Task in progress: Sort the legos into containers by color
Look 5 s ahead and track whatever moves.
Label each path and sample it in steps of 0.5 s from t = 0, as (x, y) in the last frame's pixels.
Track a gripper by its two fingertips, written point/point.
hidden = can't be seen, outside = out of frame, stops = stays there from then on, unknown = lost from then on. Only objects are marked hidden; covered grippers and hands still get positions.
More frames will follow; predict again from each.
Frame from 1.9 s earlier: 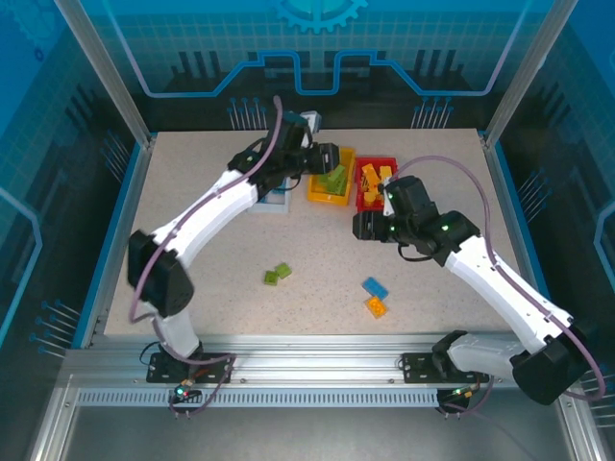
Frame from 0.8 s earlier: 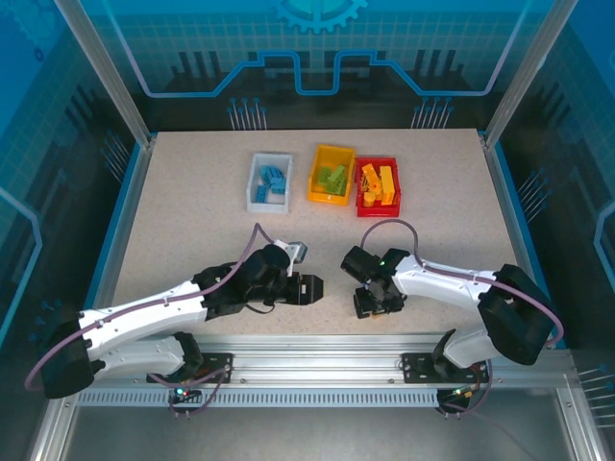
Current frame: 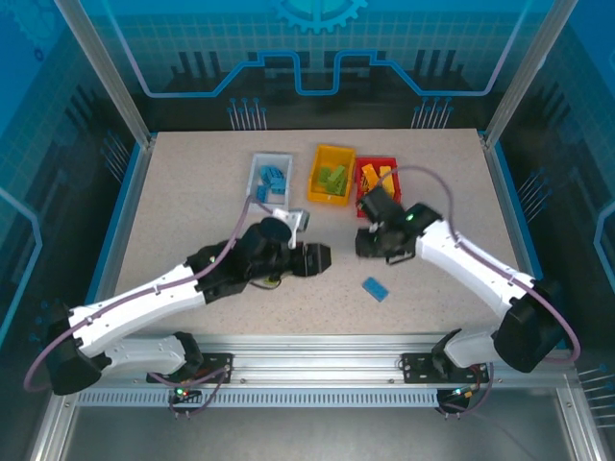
blue rectangular lego brick: (375, 288) (375, 288) (375, 288) (375, 288) (375, 288) (374, 289) (368, 289) (340, 266) (291, 215) (273, 196) (274, 196)
robot's left gripper: (315, 254)/(330, 254) (339, 198)/(357, 197) (343, 198)/(361, 197) (349, 253)/(369, 248) (352, 298)/(371, 286) (362, 299)/(378, 284) (370, 295)/(377, 288) (328, 251)/(335, 244) (267, 190)/(275, 186) (263, 188)/(275, 184) (251, 175)/(270, 167)
robot's right gripper: (363, 250)/(374, 249) (372, 178)/(381, 179) (364, 178)/(381, 180) (374, 189)/(395, 190) (402, 243)/(428, 241) (401, 250)/(427, 249) (401, 250)/(426, 250) (371, 251)/(392, 249) (306, 231)/(325, 224) (301, 221)/(320, 214) (314, 216)/(334, 211)

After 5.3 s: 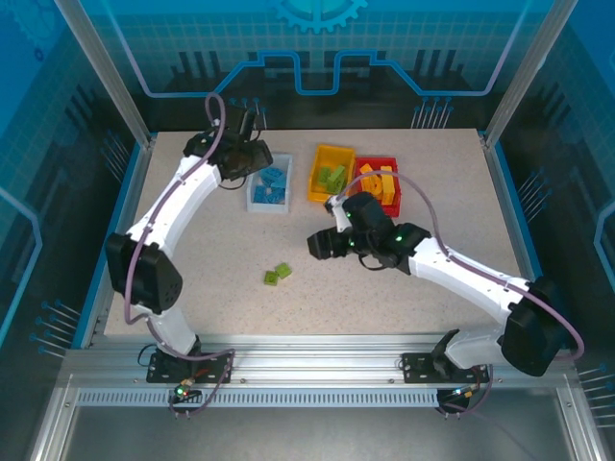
green square lego brick: (283, 271) (283, 271) hidden hidden hidden hidden hidden (324, 178) stops
robot's left gripper: (243, 167)/(262, 159) (236, 231)/(254, 222) (233, 245)/(249, 236) (231, 248)/(247, 238) (240, 251)/(255, 242) (269, 213)/(284, 204) (283, 205)/(298, 197) (284, 204)/(299, 197) (234, 235)/(253, 226) (204, 280)/(222, 268) (201, 284)/(219, 272)
robot's right gripper: (311, 242)/(331, 235) (297, 294)/(316, 281) (279, 286)/(297, 274) (278, 277)/(293, 268) (290, 264)/(300, 259) (326, 182)/(336, 181) (319, 172)/(330, 172) (321, 168)/(335, 168) (282, 206)/(301, 199) (256, 274)/(277, 259) (261, 274)/(273, 266)

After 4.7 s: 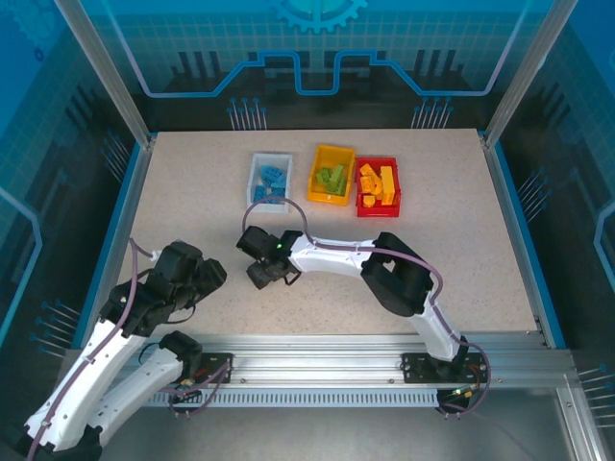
robot's left gripper: (201, 284)/(219, 272) (202, 284)/(219, 272) (245, 243)/(261, 234) (295, 184)/(310, 178) (301, 183)/(315, 176) (287, 180)/(302, 173) (219, 208)/(243, 188) (178, 236)/(208, 219) (188, 222)/(221, 216) (192, 224)/(224, 220) (192, 217)/(224, 212)
robot's right gripper: (260, 277)/(278, 264) (262, 273)/(271, 266) (295, 202)/(305, 200) (318, 162)/(327, 162) (320, 155)/(334, 155) (326, 155)/(340, 155) (380, 189)/(417, 192) (428, 226)/(463, 236) (418, 221)/(453, 225) (404, 217)/(437, 216) (404, 215)/(437, 213)

